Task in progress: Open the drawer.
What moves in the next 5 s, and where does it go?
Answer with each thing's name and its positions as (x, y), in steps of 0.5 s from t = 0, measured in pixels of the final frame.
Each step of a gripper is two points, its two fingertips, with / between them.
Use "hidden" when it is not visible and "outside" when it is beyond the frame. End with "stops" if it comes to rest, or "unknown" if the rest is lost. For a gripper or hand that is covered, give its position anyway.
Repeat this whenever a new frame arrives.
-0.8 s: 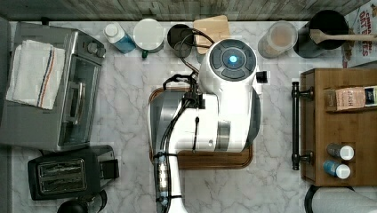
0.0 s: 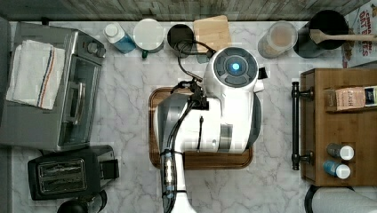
gripper: (227, 106)/(202, 91) (243, 111)/(215, 108) (286, 114)/(257, 109) (309, 116)/(280, 113) (305, 113)/(277, 113) (307, 113)/(280, 114) (311, 114)/(284, 113) (311, 117)/(284, 115) (306, 121)/(280, 119) (300, 125)/(276, 121) (298, 129)/(274, 126)

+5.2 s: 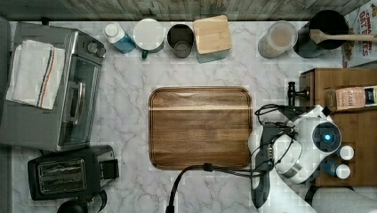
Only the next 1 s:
wooden drawer with black handle: (333, 125) (321, 125) (294, 125)
gripper: (296, 128)/(272, 125) (282, 127)/(259, 123) (252, 122)/(229, 118)

